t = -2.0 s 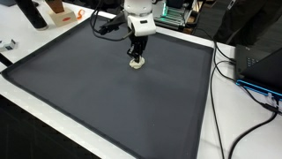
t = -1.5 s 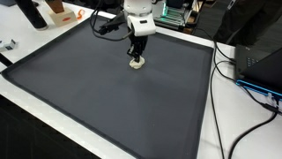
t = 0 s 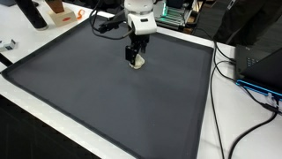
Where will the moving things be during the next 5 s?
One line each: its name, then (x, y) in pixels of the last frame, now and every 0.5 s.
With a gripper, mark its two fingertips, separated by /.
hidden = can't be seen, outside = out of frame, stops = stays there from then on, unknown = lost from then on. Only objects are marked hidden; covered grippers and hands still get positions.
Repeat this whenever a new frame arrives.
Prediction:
gripper: (133, 65)/(142, 53) (136, 52)/(146, 41) (134, 38)/(151, 29) (127, 36)/(148, 27) (125, 38)/(144, 30) (123, 41)/(138, 35) (126, 45)/(137, 41) (127, 47)/(135, 46) (126, 49)/(133, 49) (122, 49)/(129, 51) (117, 50)/(125, 56)

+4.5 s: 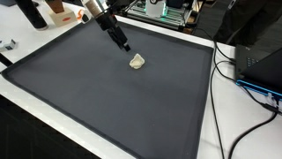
gripper: (123, 49)/(129, 51) (117, 50)/(125, 55) (118, 55)/(129, 63) (121, 60)/(138, 69) (127, 65)/(146, 72) (133, 69)/(153, 74) (134, 66)/(153, 70) (136, 60)/(153, 64) (138, 58)/(154, 63) (138, 57)/(155, 62) (138, 54)/(154, 59)

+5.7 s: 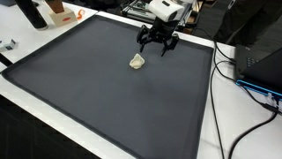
gripper: (142, 52)/(160, 55) (140, 46)/(161, 51) (136, 39)/(157, 45) (131, 34)/(152, 41) (131, 34)/(150, 42) (131, 44)/(146, 54) (133, 51)/(147, 59) (134, 54)/(146, 61) (137, 59)/(141, 61) (137, 59)/(140, 61) (133, 56)/(144, 63)

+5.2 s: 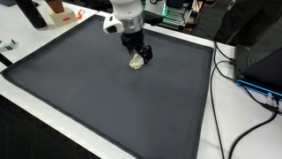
gripper: (132, 55)/(145, 63) (129, 50)/(138, 58) (123, 46)/(124, 54) (127, 46)/(121, 55) (129, 47)/(122, 56) (130, 48)/(123, 57) (129, 49)/(122, 59) (127, 49)/(123, 61) (125, 52)/(129, 66) (123, 58)/(133, 72) (123, 60)/(139, 72)

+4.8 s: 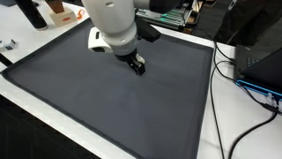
gripper: (123, 60)/(137, 72) (123, 62)/(142, 72) (125, 69)/(145, 76) (128, 71)/(147, 76) (133, 67)/(151, 70) (138, 63)/(155, 63) (140, 59)/(156, 58) (140, 56)/(155, 54) (140, 52)/(156, 48) (139, 48)/(158, 43) (138, 43)/(160, 38)

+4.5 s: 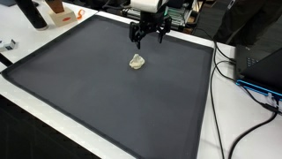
gripper: (139, 48)/(158, 43) (138, 43)/(160, 38) (133, 34)/(157, 34) (136, 28)/(156, 33) (136, 28)/(156, 33) (134, 42)/(151, 48) (133, 52)/(148, 60) (133, 54)/(147, 64) (132, 57)/(145, 66) (134, 60)/(142, 66) (136, 63)/(138, 65)

